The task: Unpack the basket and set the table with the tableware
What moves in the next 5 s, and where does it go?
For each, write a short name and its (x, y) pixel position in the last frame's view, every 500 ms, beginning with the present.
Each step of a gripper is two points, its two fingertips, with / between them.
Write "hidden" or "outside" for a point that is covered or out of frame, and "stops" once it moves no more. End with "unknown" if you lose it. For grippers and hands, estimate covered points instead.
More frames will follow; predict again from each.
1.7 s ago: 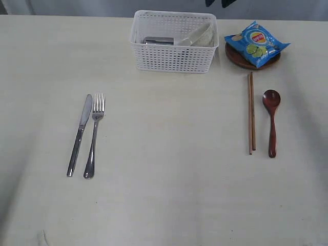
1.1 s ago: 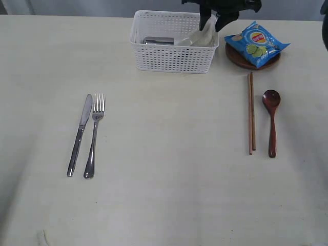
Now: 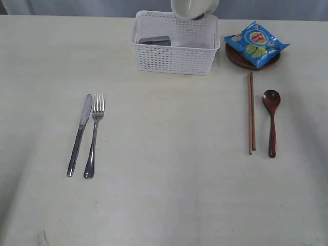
white ceramic bowl: (195, 3) (183, 61) (172, 119) (151, 142) (157, 140) (162, 142) stops
robot's right gripper: outside outside (200, 104)/(201, 104) (177, 127)/(178, 127) (185, 131)/(187, 131) (177, 129)/(199, 130) outside (157, 34)/(175, 42) (154, 30)/(168, 37) (149, 32)/(154, 35) outside

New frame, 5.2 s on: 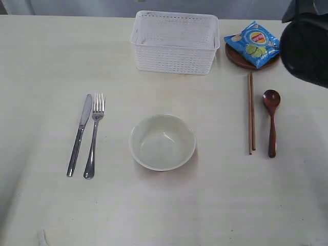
stainless steel cup: hidden hidden hidden (120, 30) (95, 55) (97, 61) (96, 64) (96, 67) stops
robot's right gripper: outside outside (143, 11)/(146, 10) (78, 38)/(81, 36) (80, 60)/(83, 59) (81, 68)/(83, 67) (81, 72)/(83, 70) (84, 72)/(87, 71) (75, 74)/(90, 65) (71, 7)/outside outside

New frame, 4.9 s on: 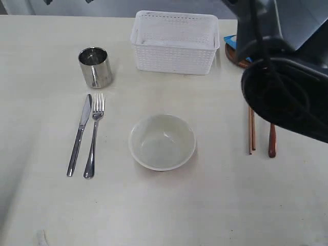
dark red wooden spoon: (272, 122) (272, 122) (272, 122) (272, 123) (278, 119) (279, 106) (239, 123) (200, 140) (189, 149) (183, 157) (177, 160)
robot's right gripper: outside (123, 17)/(123, 17) (280, 75)/(280, 75) (267, 119)/(288, 119) (272, 120)/(277, 120) (281, 86)/(286, 86) (215, 97)/(220, 95) (177, 139)/(181, 137) (179, 140)/(182, 137) (173, 151)/(181, 146) (182, 117)/(200, 106)

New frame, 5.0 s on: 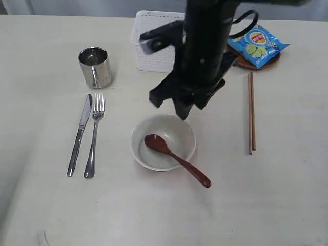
wooden chopstick: (250, 114) (250, 114) (250, 114) (250, 114) (250, 114) (250, 114) (250, 114) (250, 114) (252, 115) (243, 100) (201, 110)
wooden chopstick: (253, 111) (253, 111) (253, 111) (253, 111) (254, 111) (256, 111) (257, 111) (258, 111) (260, 111) stops
robot's right gripper: (182, 117)/(200, 106) (245, 92)/(266, 90) (235, 105)/(254, 105) (233, 106)/(251, 106) (234, 106)/(252, 106) (234, 101)/(252, 105) (236, 99)/(253, 103) (237, 106)/(254, 110) (244, 110)/(249, 110) (242, 95)/(244, 95) (193, 89)/(195, 89)

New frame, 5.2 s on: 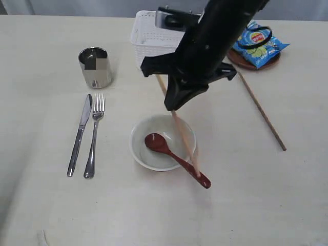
wooden chopstick: (177, 123) (151, 136) (155, 142) (161, 146) (166, 147) stops
wooden chopstick: (262, 111) (262, 111) (262, 111) (262, 111) (262, 111) (262, 111) (262, 111) (262, 109) (241, 103) (171, 106) (148, 129)
robot's right gripper: (168, 107)/(171, 106) (146, 125)/(149, 125) (154, 134)/(157, 134) (150, 137)/(167, 137) (159, 103)/(180, 98) (266, 61)/(287, 57) (251, 106)/(267, 107) (257, 107)/(259, 107) (237, 78)/(239, 78) (152, 97)/(155, 98) (145, 115)/(148, 115)

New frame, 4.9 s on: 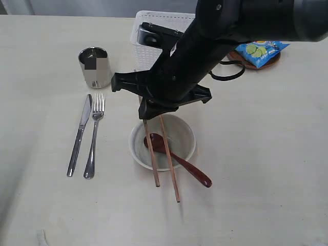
wooden chopstick: (147, 128) (153, 133) (158, 137) (157, 140) (156, 144) (159, 144) (151, 147) (140, 152) (138, 153) (141, 152) (142, 151)
robot's right gripper: (142, 115)/(145, 115) (152, 120)/(155, 120) (154, 124)/(157, 124) (156, 128)/(158, 128) (152, 131)/(155, 131) (154, 131)/(157, 131) (147, 131)/(164, 131) (118, 117)/(136, 116) (109, 142)/(119, 141) (115, 140)/(125, 138) (121, 143)/(130, 140)

